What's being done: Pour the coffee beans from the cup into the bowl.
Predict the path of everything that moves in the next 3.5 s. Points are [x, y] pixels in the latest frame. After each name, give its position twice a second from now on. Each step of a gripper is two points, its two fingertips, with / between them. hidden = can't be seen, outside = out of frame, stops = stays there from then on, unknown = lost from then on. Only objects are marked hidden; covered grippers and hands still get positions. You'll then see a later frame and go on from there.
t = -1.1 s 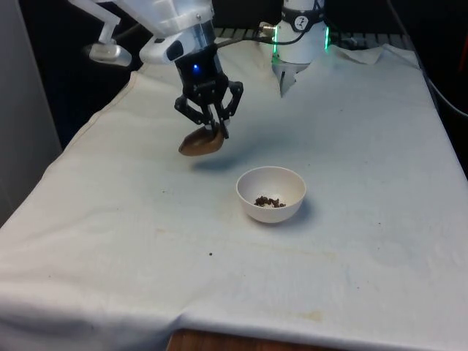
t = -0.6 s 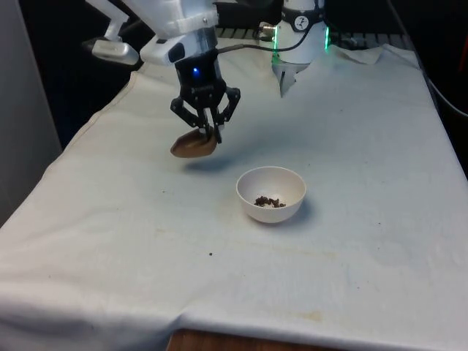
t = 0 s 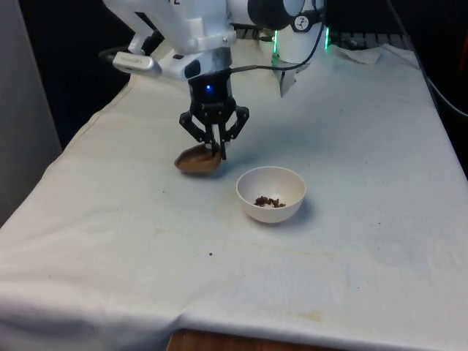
brown wooden cup: [199, 159] [194, 163] [198, 165] [203, 166] [209, 166] stops
black robot gripper: [214, 158]/[224, 159] [210, 163]/[219, 165] [207, 165]/[222, 168] [204, 166]/[228, 170] [198, 164]/[237, 166] [196, 151]/[245, 152] [200, 131]/[250, 131] [202, 118]/[254, 118]

